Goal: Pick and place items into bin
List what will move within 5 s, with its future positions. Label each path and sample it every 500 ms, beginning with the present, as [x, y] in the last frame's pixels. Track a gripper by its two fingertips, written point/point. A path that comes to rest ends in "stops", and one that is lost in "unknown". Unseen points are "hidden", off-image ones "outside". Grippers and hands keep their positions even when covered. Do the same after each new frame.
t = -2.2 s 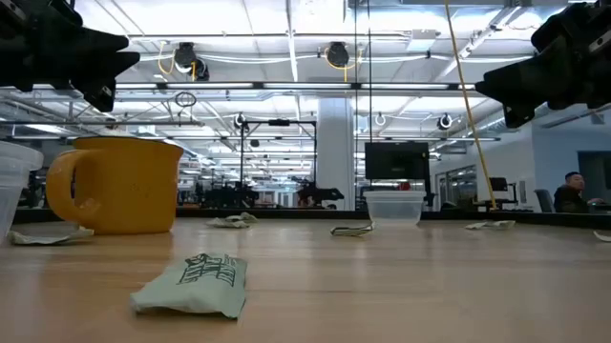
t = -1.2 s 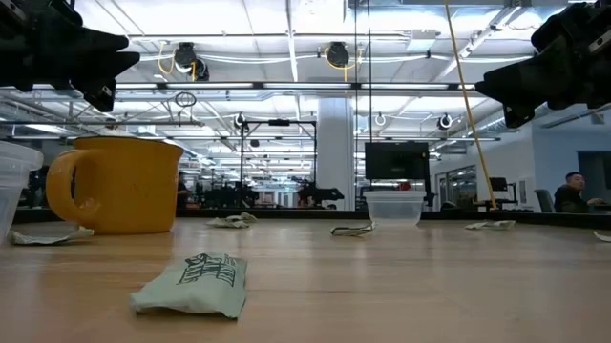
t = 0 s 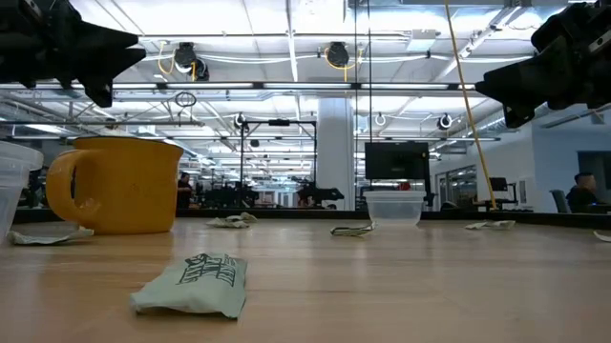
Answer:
green tea bag packet: [242, 218] [242, 218] [242, 218] [242, 218] [242, 218] [241, 218] [239, 219] [246, 212] [259, 200] [282, 134] [104, 55]
robot's left gripper: [143, 49]/[135, 36] [144, 44]/[136, 30] [147, 51]/[146, 38] [204, 44]/[210, 38] [258, 158]/[266, 157] [252, 203]/[260, 203] [246, 213]/[254, 216] [244, 213]/[245, 213] [253, 212]/[253, 212] [281, 113]/[281, 113] outside
robot's right gripper: [489, 92]/[482, 98] [486, 75]/[480, 82] [481, 60]/[475, 68] [452, 91]/[450, 96] [448, 103]/[447, 108] [452, 124]/[452, 128] [456, 135]/[456, 139] [456, 136]/[456, 140] [456, 136]/[456, 140] [458, 139]/[457, 143] [453, 125]/[452, 129]

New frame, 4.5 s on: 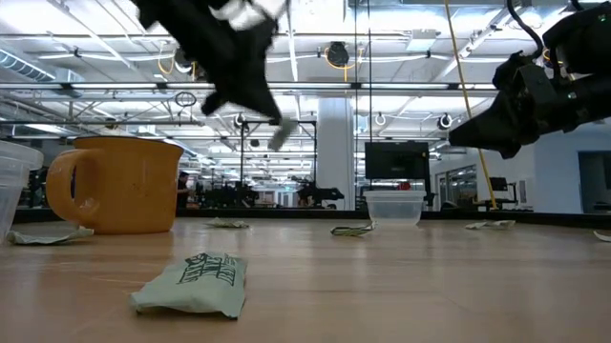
green tea bag packet: [282, 134] [104, 55] hidden hidden hidden hidden hidden hidden hidden hidden hidden
green tea bag packet: [491, 225] [491, 225] [491, 225] [491, 225] [491, 225] [491, 225] [491, 225] [491, 225] [470, 224] [444, 224] [419, 223]
robot's left gripper: [281, 113]/[281, 113] outside outside outside [173, 31]/[171, 19] [252, 59]/[252, 59] [258, 70]/[258, 68] [262, 72]/[264, 70] stops
robot's right gripper: [458, 139]/[457, 143] [453, 125]/[452, 129] [446, 78]/[446, 82] [447, 71]/[446, 75] [459, 137]/[458, 138] [491, 198]/[489, 197] [488, 199]/[486, 197] [486, 207]/[483, 205] [488, 217]/[487, 214] [420, 132]/[420, 132] [408, 166]/[410, 165]

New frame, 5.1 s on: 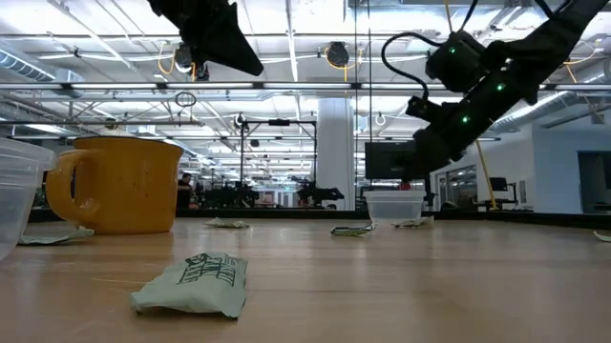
green tea bag packet: [227, 224] [227, 224] [227, 224] [227, 224] [227, 224] [227, 224] [227, 224] [227, 224] [227, 224] [227, 224] [233, 208]
green tea bag packet: [413, 223] [413, 224] [413, 224] [409, 224] [396, 215] [388, 177] [390, 186] [392, 209] [391, 220] stops
robot's left gripper: [263, 71]/[264, 69] [261, 73]/[262, 71] [262, 73]/[263, 70] [262, 73]/[263, 70] [262, 73]/[263, 71] [264, 71]/[265, 69] [268, 72]/[269, 70] [268, 79]/[269, 77] [262, 134]/[265, 133] [246, 177]/[255, 175] [227, 200]/[232, 194]
robot's right gripper: [407, 173]/[408, 172] [432, 186]/[429, 183] [436, 210]/[434, 205] [431, 223]/[429, 218] [400, 181]/[399, 181] [399, 159]/[399, 159] [400, 171]/[401, 171] [400, 180]/[401, 178] [380, 146]/[383, 144] [387, 117]/[382, 123] [403, 129]/[396, 135]

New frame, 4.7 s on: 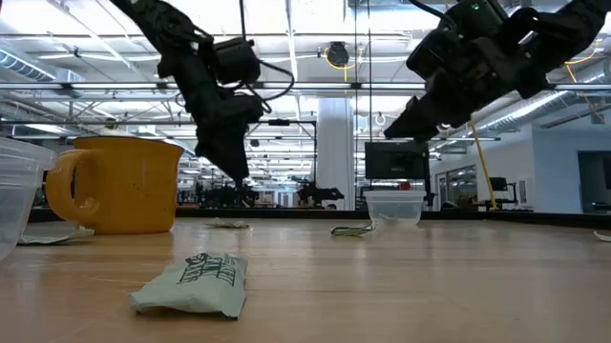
green tea bag packet: [227, 224] [237, 198] [247, 171] [257, 145] hidden hidden hidden hidden hidden hidden hidden
green tea bag packet: [352, 230] [352, 230] [352, 230] [352, 230] [352, 230] [352, 230] [352, 230] [352, 230] [352, 230] [351, 229] [369, 212]
robot's left gripper: [243, 181]/[248, 176] [220, 223]/[224, 219] [216, 226]/[217, 226] [249, 134]/[249, 134] [65, 40]/[65, 39] outside outside [112, 77]/[110, 52] [221, 85]/[222, 68] [225, 90]/[225, 75] [241, 97]/[242, 84]
robot's right gripper: [400, 126]/[393, 132] [400, 125]/[393, 130] [401, 125]/[393, 130] [407, 134]/[399, 139] [411, 141]/[403, 145] [410, 140]/[402, 144] [405, 131]/[396, 134] [400, 164]/[377, 159] [376, 237]/[358, 223] [378, 242]/[369, 235] [375, 201]/[374, 200]

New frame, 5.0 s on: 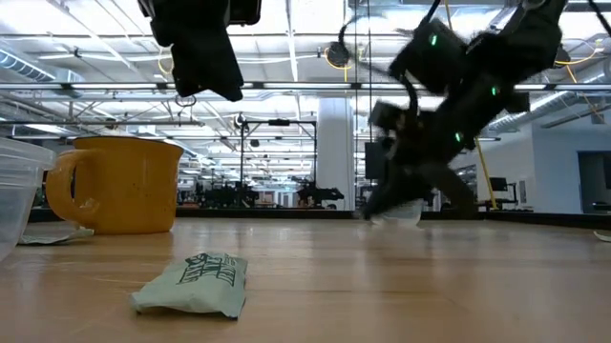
green tea bag packet: [369, 212] [393, 188] [402, 192] [396, 218] stops
green tea bag packet: [51, 236] [51, 236] [51, 236] [51, 236] [51, 236] [51, 236] [51, 236] [56, 236] [62, 235] [91, 235] [122, 203]
robot's left gripper: [241, 97]/[242, 84] [256, 102]/[257, 94] [267, 101]/[270, 94] [261, 105]/[263, 97] [196, 131]/[194, 123] [149, 164]/[138, 159] [138, 211]/[119, 210] [103, 213]/[77, 213] [104, 231]/[78, 233] [107, 245]/[80, 246] [175, 207]/[173, 207]
robot's right gripper: [375, 201]/[374, 200] [403, 147]/[403, 147] [405, 169]/[406, 169] [390, 154]/[393, 153] [383, 106]/[377, 112] [402, 128]/[393, 132] [391, 120]/[384, 122] stops

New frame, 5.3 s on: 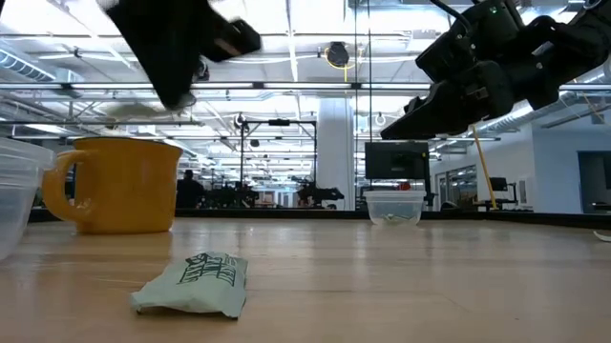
green tea bag packet: [149, 108] hidden [3, 215] [16, 225] stops
green tea bag packet: [605, 237] [605, 237] [605, 237] [605, 237] [605, 237] [607, 237] [606, 238] [525, 195] [455, 172] [426, 183] [398, 195]
clear plastic container: [12, 198] [12, 198] [19, 200] [32, 202] stops
robot's left gripper: [172, 111]/[171, 111] outside [4, 205]/outside [63, 160]/[33, 149] [260, 48]/[250, 40] [277, 75]/[272, 70] [275, 79]/[268, 76] [247, 94]/[241, 97] [241, 106]/[236, 109] [248, 109]/[243, 113] [249, 112]/[245, 115]
robot's right gripper: [394, 130]/[388, 133] [395, 131]/[389, 134] [395, 131]/[389, 134] [395, 132]/[389, 135] [503, 204]/[492, 207] outside/[609, 221] outside [555, 208]/[555, 208] [418, 120]/[418, 120] [398, 161]/[398, 161] [388, 181]/[388, 181]

